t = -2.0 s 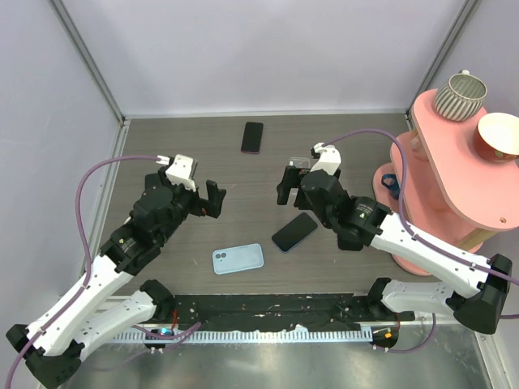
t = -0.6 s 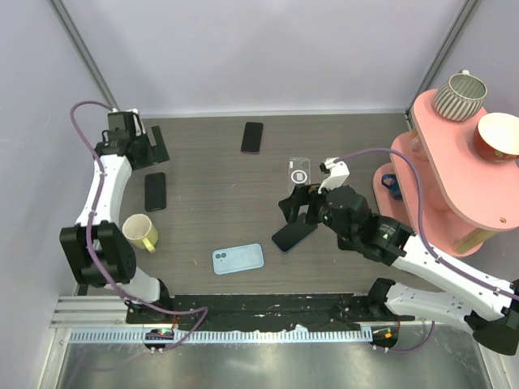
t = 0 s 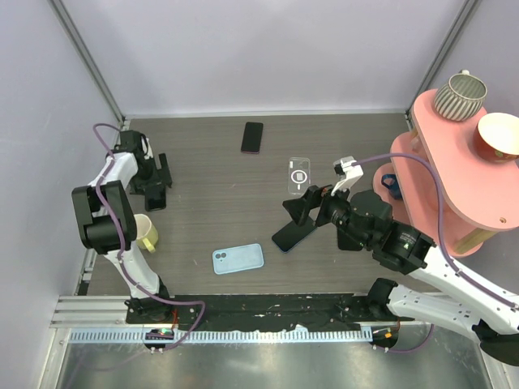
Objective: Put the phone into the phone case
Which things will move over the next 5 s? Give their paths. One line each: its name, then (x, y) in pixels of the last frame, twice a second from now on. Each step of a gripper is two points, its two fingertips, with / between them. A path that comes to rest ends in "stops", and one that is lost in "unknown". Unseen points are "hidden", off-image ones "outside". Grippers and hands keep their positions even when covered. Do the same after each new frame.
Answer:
black phone: (155, 191) (155, 191) (163, 192) (184, 195) (205, 202) (218, 208) (225, 210) (228, 211) (239, 208) (268, 195) (280, 192)
robot's left gripper: (145, 193)/(170, 186) (145, 199)/(167, 193) (151, 198)/(171, 193) (181, 198)/(200, 196) (197, 207)/(214, 201) (210, 217)/(226, 211) (216, 217)/(232, 211) (220, 218)/(236, 212) (221, 220)/(243, 213) (210, 236)/(232, 231) (208, 258)/(223, 256)
robot's right gripper: (285, 202)/(311, 194) (285, 203)/(310, 195) (288, 203)/(314, 196) (291, 207)/(316, 202) (274, 207)/(297, 209) (250, 193)/(263, 200) (236, 200)/(245, 206) (232, 203)/(238, 207) (243, 207)/(245, 208) (274, 188)/(276, 188) (285, 189)/(287, 189)

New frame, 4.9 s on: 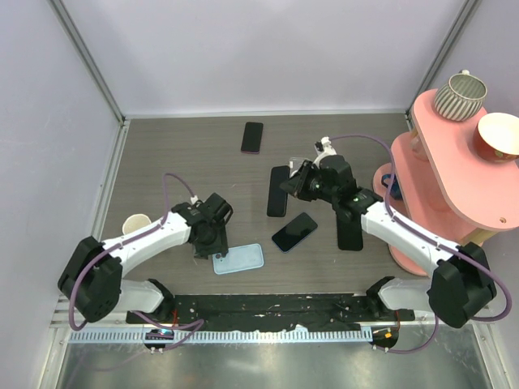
black phone: (278, 191) (288, 193) (296, 204) (297, 218) (289, 223) (279, 225) (248, 235) (244, 242) (243, 244) stops
light blue phone case: (238, 259) (241, 258) (245, 248) stops
robot's left gripper: (207, 256)/(223, 254) (215, 257)/(217, 257) (229, 227)/(229, 227) (233, 225)/(234, 225) (224, 194)/(243, 215) (197, 184)/(226, 188) (206, 221)/(227, 219) (208, 231)/(226, 227) (215, 241)/(224, 238) (219, 254)/(220, 254) (228, 251)/(228, 251)
robot's right gripper: (282, 186)/(284, 186) (292, 188)/(295, 188) (302, 198)/(304, 198) (300, 214)/(302, 213) (298, 219)/(300, 219) (282, 219)/(284, 219) (249, 228)/(250, 227) (245, 236)/(247, 236) (243, 237)/(244, 237) stops

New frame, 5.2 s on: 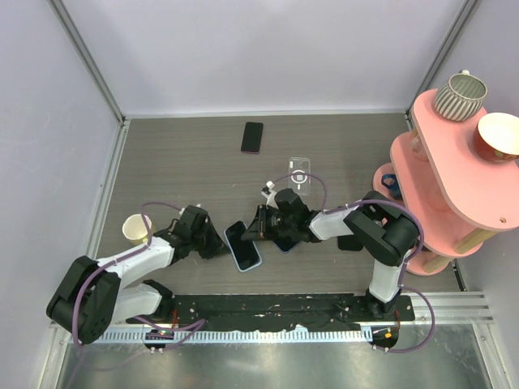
robot's left gripper: (229, 251)/(229, 251) (231, 252)/(231, 252) (226, 245)/(226, 245) (218, 242)/(233, 235) (221, 242)/(234, 237) (222, 247)/(235, 242) (228, 247)/(239, 242) (228, 247)/(237, 242) (228, 247)/(235, 243) stops
robot's right gripper: (243, 238)/(245, 239) (240, 239)/(248, 241) (243, 227)/(255, 227) (250, 234)/(258, 232) (255, 243)/(260, 242) (256, 244)/(258, 244) (254, 246)/(257, 245) (251, 247)/(254, 246) (248, 247)/(256, 245) (246, 249)/(258, 245) (243, 248)/(255, 248)

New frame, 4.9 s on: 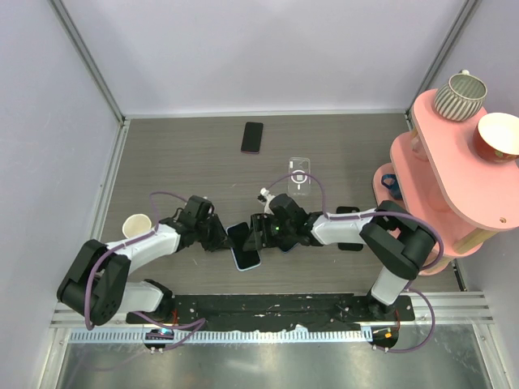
black phone: (243, 246) (242, 247) (246, 245) (250, 249) (253, 247) (255, 229) (255, 233) (256, 232) (257, 232) (256, 230) (257, 220)
light blue phone case: (243, 246) (242, 247) (246, 245) (250, 249) (253, 247) (255, 229) (255, 233) (256, 232) (257, 232) (256, 230) (257, 220)
robot's left gripper: (231, 247)/(234, 245) (231, 247)/(233, 245) (236, 247)/(237, 246) (236, 252)/(237, 251) (236, 230)/(242, 227) (231, 209)/(247, 210) (252, 220)/(253, 220) (254, 217)/(254, 217) (254, 217)/(255, 217) (255, 217)/(256, 217) (254, 224)/(254, 224)
robot's right gripper: (244, 249)/(256, 247) (243, 246)/(254, 249) (239, 240)/(247, 244) (249, 247)/(252, 247) (253, 246)/(255, 246) (256, 227)/(257, 225) (255, 232)/(256, 231) (261, 251)/(262, 246) (265, 253)/(265, 251) (265, 247)/(265, 246) (264, 238)/(265, 237)

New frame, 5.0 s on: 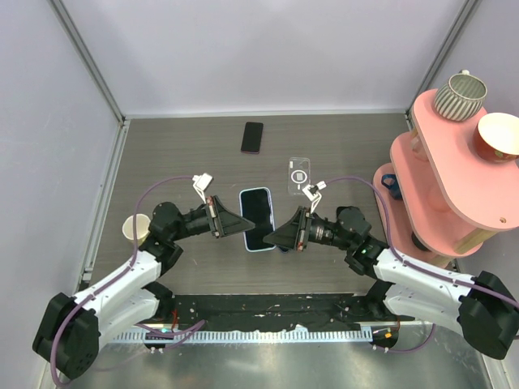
black phone: (257, 220) (255, 225) (256, 227) (256, 229) (257, 229) (251, 223) (246, 224) (243, 227) (241, 228) stops
light blue phone case: (257, 220) (255, 225) (256, 227) (256, 229) (257, 229) (251, 223) (246, 224) (243, 227) (241, 228) stops
robot's left gripper: (254, 224)/(254, 224) (252, 229)/(252, 229) (252, 231)/(252, 231) (252, 232)/(253, 232) (253, 231)/(254, 231) (248, 223)/(250, 222) (243, 229)/(244, 228) (237, 230)/(241, 228) (226, 234)/(236, 231) (208, 209)/(234, 203) (201, 208)/(227, 206)
robot's right gripper: (264, 238)/(265, 236) (266, 194)/(271, 193) (261, 196)/(265, 195) (266, 199)/(266, 199) (267, 202)/(278, 199) (278, 203)/(293, 202) (283, 208)/(299, 206) (286, 213)/(302, 211) (287, 215)/(304, 214) (297, 214)/(318, 225) (297, 186)/(320, 192)

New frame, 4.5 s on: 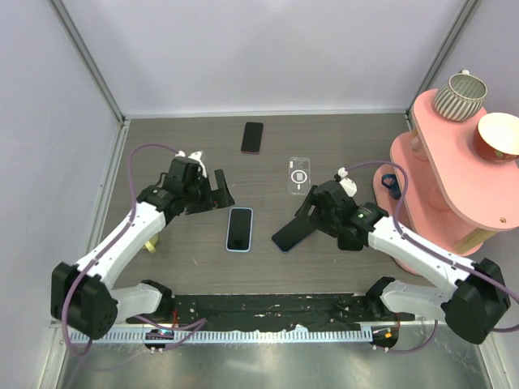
clear phone case: (299, 176) (298, 176) (298, 176) (295, 177) (287, 184) stops
dark phone with blue edge: (294, 232) (294, 232) (294, 232) (294, 232) (294, 232) (294, 232) (294, 232) (294, 232) (295, 232) (296, 230) (293, 202)
robot's right gripper: (298, 214)/(319, 225) (297, 185)/(320, 189) (305, 184)/(320, 184) (307, 185)/(308, 185) (293, 196)/(308, 196) (289, 201)/(311, 214) (288, 211)/(307, 227) (289, 221)/(308, 236) (290, 225)/(308, 240) (288, 225)/(310, 232) (283, 198)/(306, 197)

